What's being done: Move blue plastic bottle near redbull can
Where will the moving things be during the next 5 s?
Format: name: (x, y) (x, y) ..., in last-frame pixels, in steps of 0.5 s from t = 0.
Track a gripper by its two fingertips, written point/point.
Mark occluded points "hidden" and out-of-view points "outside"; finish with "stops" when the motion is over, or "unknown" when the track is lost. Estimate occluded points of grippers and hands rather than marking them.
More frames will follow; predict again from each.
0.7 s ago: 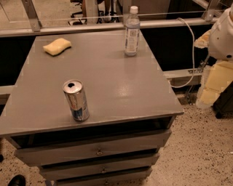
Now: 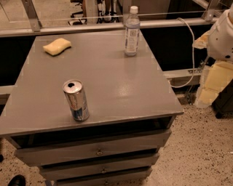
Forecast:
clear plastic water bottle: (132, 33) (132, 33) (132, 33) (133, 33) (132, 33) (132, 33) (132, 33) (131, 33) (130, 33) (131, 29) (128, 28)
robot gripper: (199, 105)/(193, 44) (193, 97)/(193, 40) (181, 80)/(190, 29) (166, 65)/(180, 23) (150, 53)/(167, 20) (139, 52)/(155, 23) (128, 50)/(143, 26) (126, 45)/(136, 28) (123, 41)/(129, 30) (124, 38)/(130, 28) (120, 36)/(126, 26)

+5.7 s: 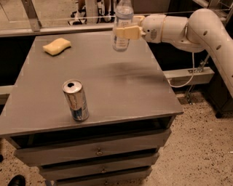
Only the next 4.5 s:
clear plastic water bottle: (123, 24) (117, 34) (111, 45) (106, 52) (100, 65) (93, 78) (92, 84) stops
robot gripper: (114, 32)/(121, 22) (107, 42)/(113, 31) (102, 54)/(108, 42) (97, 63)/(103, 49) (92, 77)/(96, 61) (87, 92)/(90, 73) (87, 98)/(89, 78) (88, 101)/(89, 79) (100, 101)/(95, 72) (116, 100)/(105, 61)

